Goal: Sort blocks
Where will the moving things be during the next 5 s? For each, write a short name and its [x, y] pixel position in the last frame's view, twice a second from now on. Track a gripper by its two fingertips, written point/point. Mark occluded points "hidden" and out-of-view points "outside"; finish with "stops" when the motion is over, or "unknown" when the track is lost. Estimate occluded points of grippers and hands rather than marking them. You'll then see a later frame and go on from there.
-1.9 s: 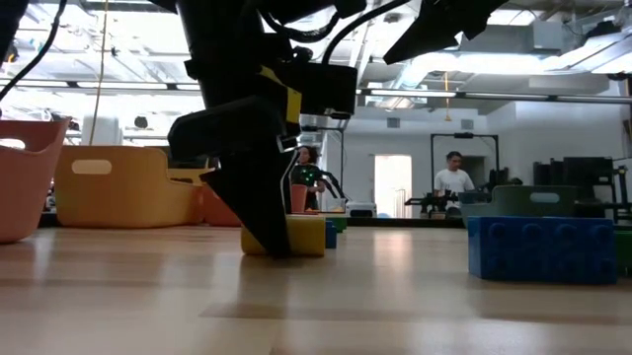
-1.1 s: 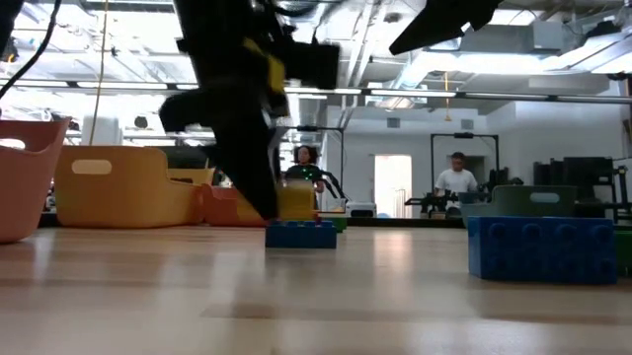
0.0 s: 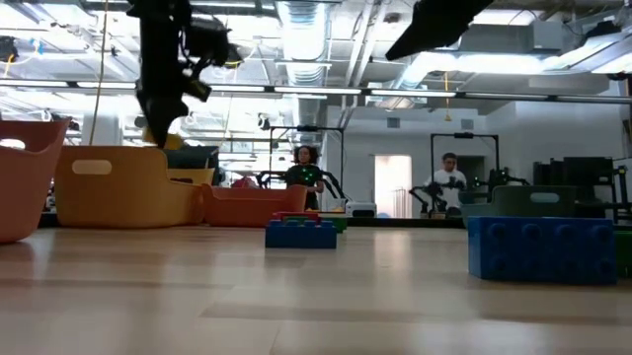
robot's left gripper: [159, 142]/[161, 146] [138, 163]/[143, 170] [183, 140]/[190, 146] [260, 105]/[268, 107] [281, 84]/[288, 81] [286, 83]/[285, 82] [280, 112]/[274, 113] [287, 118]/[288, 117] [271, 136]/[271, 138] [271, 136]/[270, 139] [284, 135]/[282, 126]
robot's right gripper: [387, 57]/[393, 49] [387, 51]/[393, 45] [386, 54]/[393, 49] [379, 49]/[386, 46] [377, 48]/[386, 46] [398, 78]/[403, 74] [405, 123]/[408, 120] [378, 135]/[381, 134] [391, 171]/[386, 168] [490, 171]/[454, 173] [519, 171]/[477, 173]

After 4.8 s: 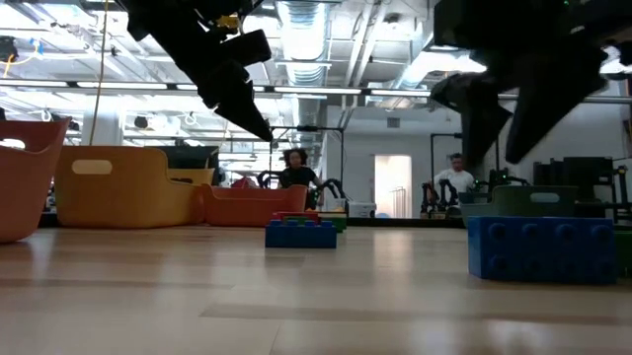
blue toy brick: [300, 236] [300, 236] [300, 236] [300, 236] [330, 199] [377, 140] [386, 115] [383, 118] [393, 127] [452, 162] [492, 174]
robot's left gripper: [271, 137]/[271, 138] [293, 158]/[288, 145] [307, 210]/[306, 208] [297, 244]/[292, 251] [331, 204]/[329, 207] [380, 147]/[376, 139] [389, 123]/[384, 109] [389, 122]/[385, 101] [368, 157]/[363, 135] [331, 188]/[337, 181] [306, 196]/[310, 197]
robot's right gripper: [508, 163]/[467, 167] [515, 166]/[481, 161] [510, 155]/[480, 149] [505, 154]/[476, 148] [440, 141]/[419, 126] [416, 131]/[399, 107] [399, 118]/[384, 94] [387, 109]/[382, 100] [399, 125]/[394, 117] [456, 156]/[454, 151] [494, 165]/[495, 160]

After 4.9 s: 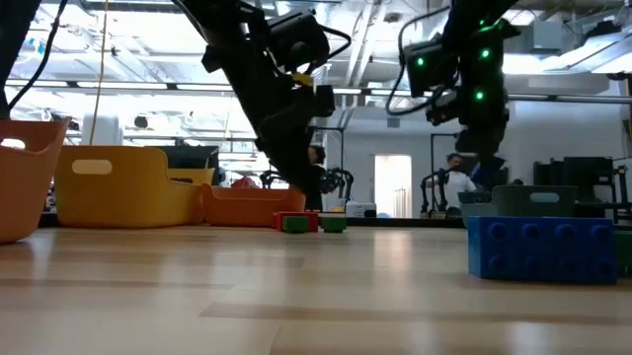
blue toy brick: [487, 174] [503, 175] hidden hidden hidden hidden hidden hidden hidden hidden hidden
robot's left gripper: [311, 194]/[315, 194] [300, 199]/[302, 201] [300, 198]/[304, 201] [301, 197]/[304, 200] [301, 195]/[299, 203] [297, 197]/[295, 204] [296, 199]/[295, 205] [287, 202]/[282, 209] [274, 206]/[266, 214] [269, 208]/[260, 215] [261, 169]/[255, 183]
robot's right gripper: [487, 165]/[487, 160] [507, 170]/[509, 159] [480, 158]/[483, 143] [412, 126]/[417, 120] [407, 138]/[412, 132] [482, 152]/[466, 156] [602, 193]/[575, 187] [593, 219]/[566, 213] [594, 231]/[567, 225] [605, 247]/[579, 241] [567, 227]/[554, 223]

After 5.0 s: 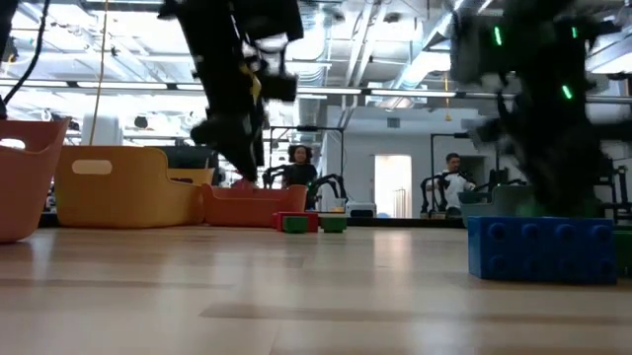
green toy brick: [565, 213] [441, 142] [357, 117] [339, 115] [330, 104] [330, 93] [329, 94] [327, 99] hidden hidden hidden
green toy brick: [533, 215] [461, 229] stops
robot's left gripper: [261, 169]/[255, 183] [266, 133]/[262, 146] [296, 104]/[294, 117] [320, 72]/[315, 81] [323, 78]/[311, 89] [325, 74]/[310, 92] [328, 68]/[314, 84] [326, 76]/[320, 84] [310, 116]/[305, 122] [287, 138]/[288, 143] [249, 164]/[254, 168]
robot's right gripper: [567, 227]/[554, 223] [415, 129]/[414, 132] [345, 113]/[342, 123] [331, 97]/[328, 109] [320, 82]/[315, 97] [320, 80]/[317, 97] [318, 79]/[316, 96] [310, 54]/[305, 84] [335, 57]/[332, 82] [380, 96]/[384, 106] [370, 94]/[373, 103]

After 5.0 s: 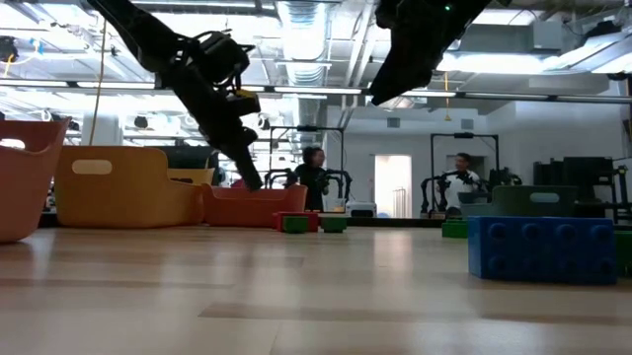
small green toy brick: [295, 224] [295, 224] [295, 224] [295, 224] [295, 224] [295, 224] [295, 224] [295, 224] [295, 224] [304, 224] [313, 224]
robot's left gripper: [249, 164]/[254, 168] [253, 157]/[262, 163] [286, 137]/[289, 143] [295, 133]/[299, 131] [291, 131]/[291, 127] [270, 159]/[271, 158] [254, 168]/[252, 168] [279, 193]/[277, 199] [302, 219]/[302, 225] [296, 227]/[292, 235] [302, 227]/[301, 231]
robot's right gripper: [370, 94]/[373, 103] [368, 89]/[371, 99] [382, 116]/[387, 119] [369, 101]/[379, 101] [385, 120]/[397, 119] [371, 95]/[383, 96] [383, 101]/[393, 101] [384, 112]/[395, 110] [387, 115]/[396, 113] stops

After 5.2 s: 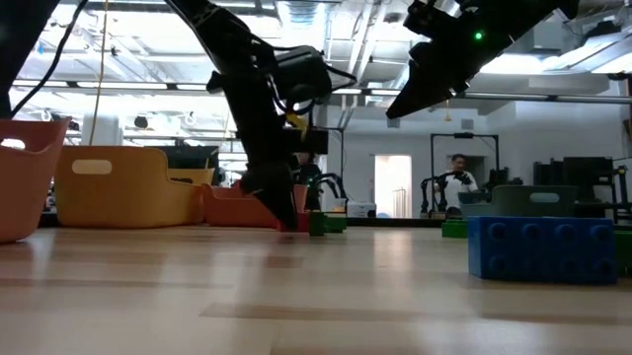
small green toy brick: [317, 224] [317, 224] [317, 224] [317, 224] [315, 218] [303, 196] [267, 177] hidden hidden hidden hidden
robot's left gripper: [294, 224]/[293, 229] [308, 212]/[305, 222] [325, 209]/[323, 217] [324, 225]/[321, 235] [319, 228]/[317, 234] [307, 166]/[307, 171] [267, 172]/[269, 177] [249, 188]/[254, 196] [298, 173]/[295, 177] [308, 192]/[305, 197] [298, 228]/[300, 233]

